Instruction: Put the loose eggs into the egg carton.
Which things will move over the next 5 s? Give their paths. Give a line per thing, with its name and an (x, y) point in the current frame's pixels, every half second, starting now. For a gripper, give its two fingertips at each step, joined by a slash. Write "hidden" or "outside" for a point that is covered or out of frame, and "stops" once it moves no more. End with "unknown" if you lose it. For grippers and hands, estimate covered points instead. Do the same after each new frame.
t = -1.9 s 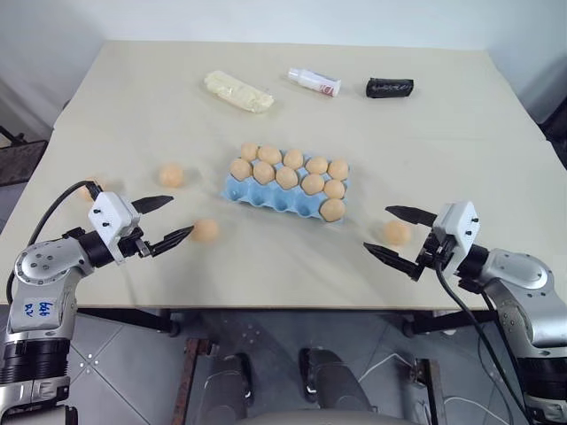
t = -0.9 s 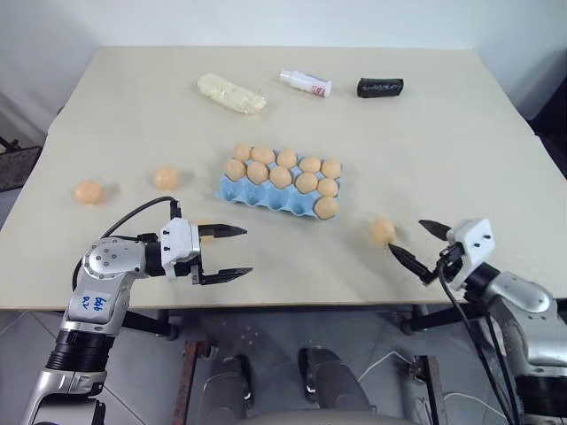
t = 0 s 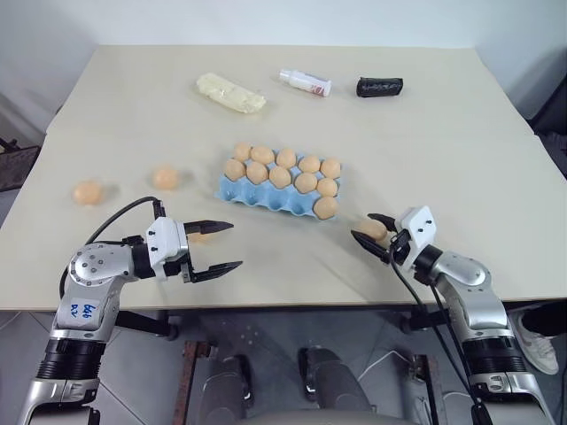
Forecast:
brown egg: (372, 230) (327, 205) (302, 199) (304, 202) (302, 201) (303, 201) (306, 201) (309, 201) stops
brown egg: (199, 231) (199, 231) (203, 231) (201, 230) (199, 231) (208, 227) (252, 205) (282, 192) (287, 194) stops
brown egg: (166, 178) (166, 178) (168, 176) (167, 177) (166, 177) (167, 177) (171, 176) (175, 175) (175, 175) (175, 175) (182, 172)
brown egg: (88, 192) (88, 192) (89, 190) (88, 190) (87, 191) (89, 191) (94, 189) (98, 187) (97, 188) (98, 187) (102, 186)
left gripper: (234, 226)/(243, 262) (213, 224)/(226, 257) (197, 227)/(215, 257) (182, 228)/(204, 254) (190, 219)/(214, 242) (207, 212)/(227, 229) (251, 192)/(269, 208) (281, 178)/(299, 196) (270, 171)/(290, 196) (190, 183)/(220, 208) (137, 204)/(174, 216)
right gripper: (368, 214)/(351, 230) (317, 190)/(304, 206) (296, 186)/(284, 206) (315, 196)/(298, 233) (329, 209)/(313, 248) (337, 215)/(323, 256) (340, 212)/(323, 251) (343, 211)/(323, 249) (341, 211)/(320, 250) (334, 209)/(314, 249) (330, 209)/(310, 248)

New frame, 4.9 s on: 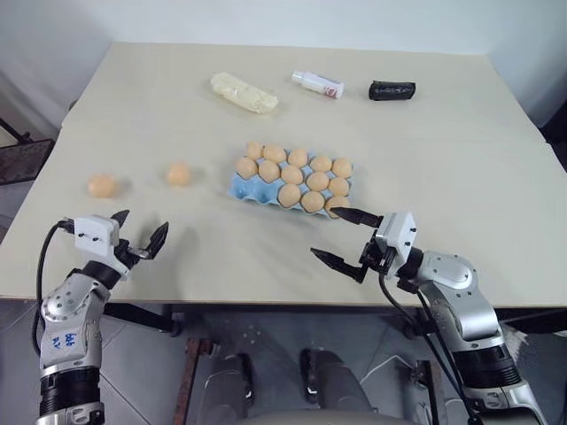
brown egg: (179, 174) (197, 164) (214, 153) (240, 164) (260, 191) stops
brown egg: (102, 186) (102, 186) (101, 185) (101, 185) (97, 187) (95, 188) (102, 185) (102, 186) (113, 178) (184, 174) (233, 181)
left gripper: (129, 210)/(168, 221) (170, 180)/(199, 192) (210, 151)/(230, 163) (249, 149)/(262, 165) (241, 168)/(260, 191) (147, 186)/(181, 201) (65, 205)/(108, 201) (70, 174)/(106, 171) (102, 170)/(131, 170) (183, 163)/(202, 171) (230, 159)/(250, 181)
right gripper: (330, 209)/(310, 249) (332, 207)/(312, 245) (335, 205)/(313, 242) (339, 203)/(316, 239) (341, 201)/(318, 237) (332, 202)/(310, 240) (320, 203)/(301, 243) (320, 202)/(302, 241) (325, 201)/(305, 240) (329, 199)/(307, 237) (332, 199)/(309, 236)

